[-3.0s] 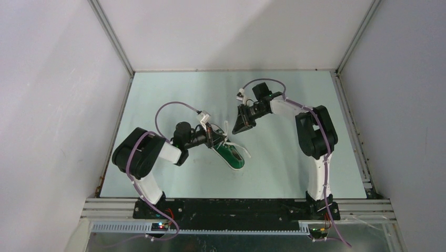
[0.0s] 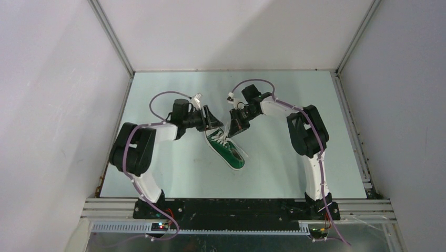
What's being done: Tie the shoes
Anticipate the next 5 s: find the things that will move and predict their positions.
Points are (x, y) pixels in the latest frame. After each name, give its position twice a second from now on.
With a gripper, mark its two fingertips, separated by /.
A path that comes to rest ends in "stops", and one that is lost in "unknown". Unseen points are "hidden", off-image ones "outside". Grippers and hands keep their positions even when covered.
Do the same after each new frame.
robot's left gripper: (217, 126)/(223, 124) (226, 125)/(230, 123) (225, 135)/(225, 135) (212, 139)/(212, 139) (217, 127)/(219, 126) (210, 124)/(215, 123) (202, 139)/(208, 137) (213, 130)/(217, 128) (217, 124)/(220, 125) (220, 139)/(220, 139) (219, 144)/(220, 145)
robot's right gripper: (229, 136)/(229, 136) (229, 135)/(229, 135) (233, 135)/(233, 135) (237, 137)/(237, 137) (236, 136)/(236, 136) (232, 139)/(232, 139) (240, 131)/(243, 130) (253, 146)/(256, 146) (249, 143)/(250, 141) (235, 146)/(235, 143) (233, 151)/(233, 148)

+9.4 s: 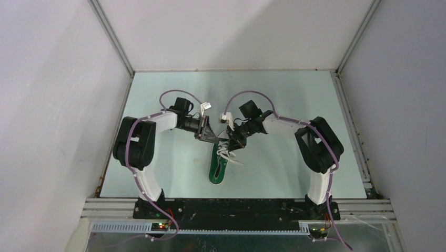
robot's left gripper: (218, 142)/(219, 142) (220, 146)/(220, 146) (221, 148)/(222, 148) (224, 148)/(225, 147) (225, 148)/(226, 147) (223, 146)/(225, 145) (213, 133)/(214, 133) (220, 144)/(220, 144) (220, 149)/(220, 149) stops

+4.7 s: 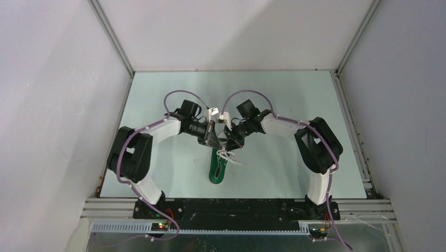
robot's left gripper: (222, 148)/(222, 148) (222, 148)/(222, 148) (221, 149)/(221, 149) (221, 149)/(221, 149) (221, 149)/(221, 149) (219, 147)/(219, 147) (216, 145)/(216, 145) (213, 144)/(214, 144) (220, 144)/(222, 144) (220, 144)/(220, 144) (214, 143)/(214, 143)

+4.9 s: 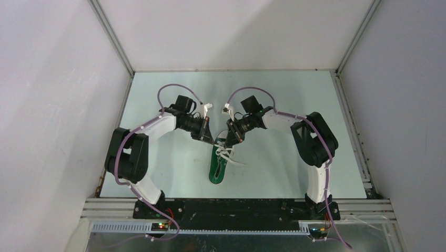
robot's left gripper: (214, 143)/(214, 143) (215, 142)/(215, 142) (214, 142)/(214, 142) (210, 140)/(210, 140) (207, 142)/(207, 142) (202, 144)/(202, 144) (197, 138)/(202, 139) (215, 135)/(219, 136) (212, 139)/(215, 141) stops
robot's right gripper: (224, 147)/(224, 147) (234, 140)/(238, 138) (231, 149)/(235, 147) (229, 150)/(231, 149) (228, 149)/(228, 149) (225, 148)/(225, 148) (225, 147)/(225, 147) (225, 148)/(225, 148) (232, 157)/(234, 152) (232, 165)/(233, 159) (231, 156)/(233, 151)

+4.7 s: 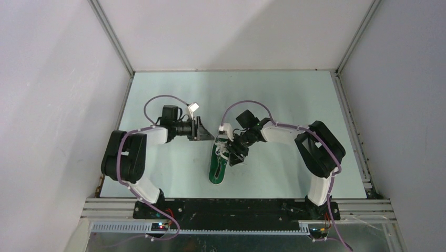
robot's left gripper: (211, 138)/(214, 138) (212, 148)/(216, 148) (216, 154)/(216, 154) (212, 155)/(212, 155) (208, 157)/(209, 158) (220, 146)/(223, 148) (214, 151)/(214, 151) stops
robot's right gripper: (230, 164)/(232, 158) (230, 154)/(232, 148) (228, 150)/(228, 149) (232, 153)/(232, 153) (234, 156)/(234, 156) (233, 153)/(233, 153) (233, 153)/(233, 153) (232, 153)/(232, 153) (227, 130)/(227, 130) (229, 141)/(233, 138) (220, 153)/(223, 150)

